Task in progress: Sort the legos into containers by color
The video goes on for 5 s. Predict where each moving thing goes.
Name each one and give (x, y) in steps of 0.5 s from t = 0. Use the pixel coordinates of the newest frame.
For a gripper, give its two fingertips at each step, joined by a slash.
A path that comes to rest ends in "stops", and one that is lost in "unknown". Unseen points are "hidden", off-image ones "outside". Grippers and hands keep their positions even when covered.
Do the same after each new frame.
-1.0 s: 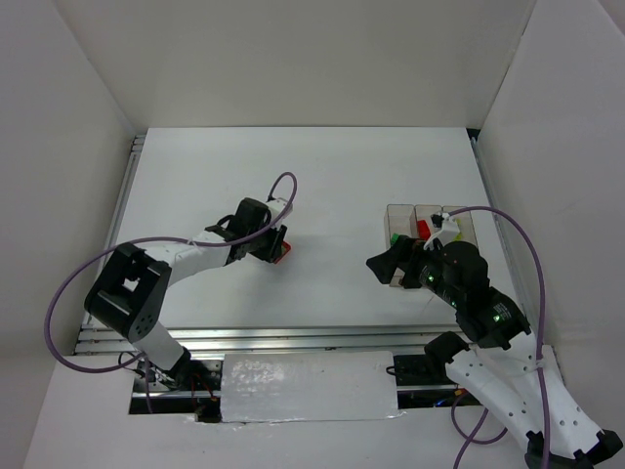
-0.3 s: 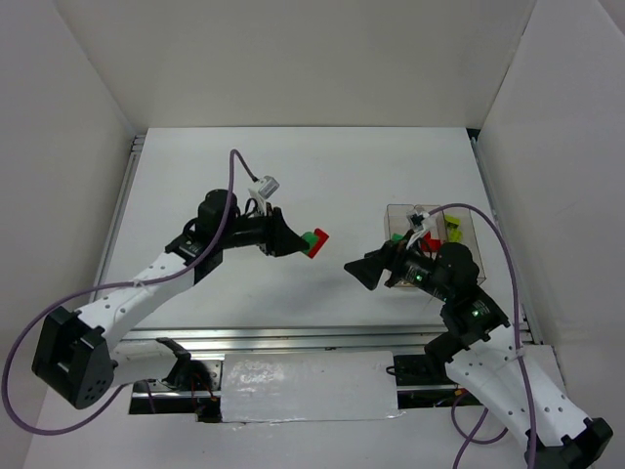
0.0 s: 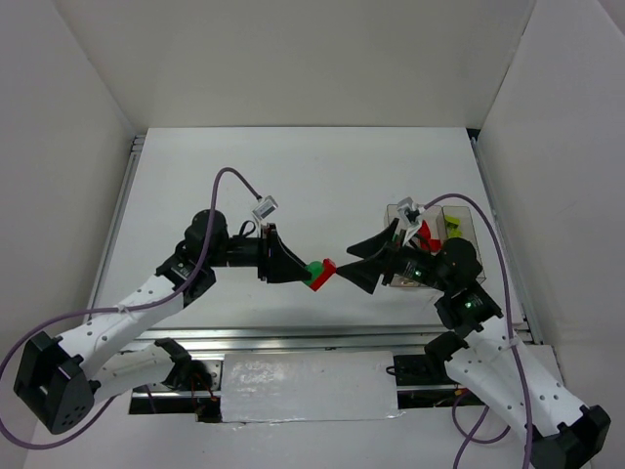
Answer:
green lego brick: (313, 272) (315, 273) (316, 274) (317, 275) (300, 262) (284, 255) (281, 256) (287, 258) (361, 246) (407, 238) (408, 248)
red lego brick: (323, 275) (325, 275) (326, 276) (327, 277) (379, 246) hidden hidden (431, 265) stops
robot's left gripper: (308, 268)/(310, 274) (312, 271)/(312, 277) (314, 271)/(314, 278) (313, 271)/(314, 278) (297, 254)/(300, 261) (275, 254)/(284, 259) (274, 254)/(283, 259) (276, 256)/(286, 261) (351, 243)/(361, 248) (403, 235)/(414, 241) (386, 233)/(412, 245)
robot's right gripper: (336, 266)/(347, 247) (334, 279)/(336, 258) (326, 282)/(326, 266) (323, 281)/(322, 273) (335, 277)/(338, 269) (433, 224)/(443, 232) (439, 228)/(449, 237) (425, 229)/(451, 250) (431, 208)/(458, 229) (441, 216)/(469, 236) (437, 219)/(466, 238)

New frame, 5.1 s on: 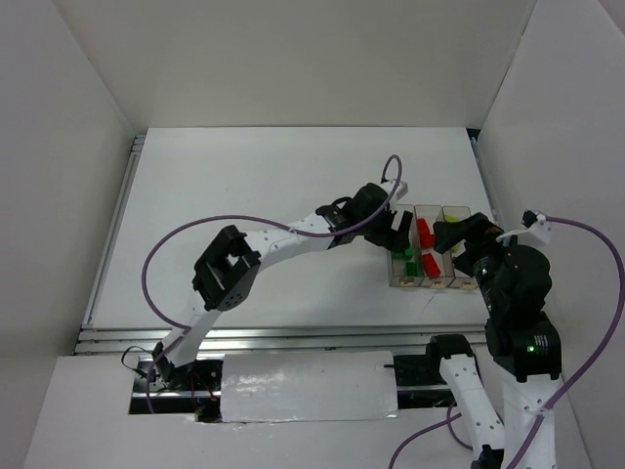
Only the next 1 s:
robot's left gripper: (381, 232)/(408, 244) (204, 187)/(245, 180) (110, 260)/(152, 245)
robot's right gripper: (437, 219)/(466, 238) (441, 244)/(478, 249) (485, 289)/(523, 291)

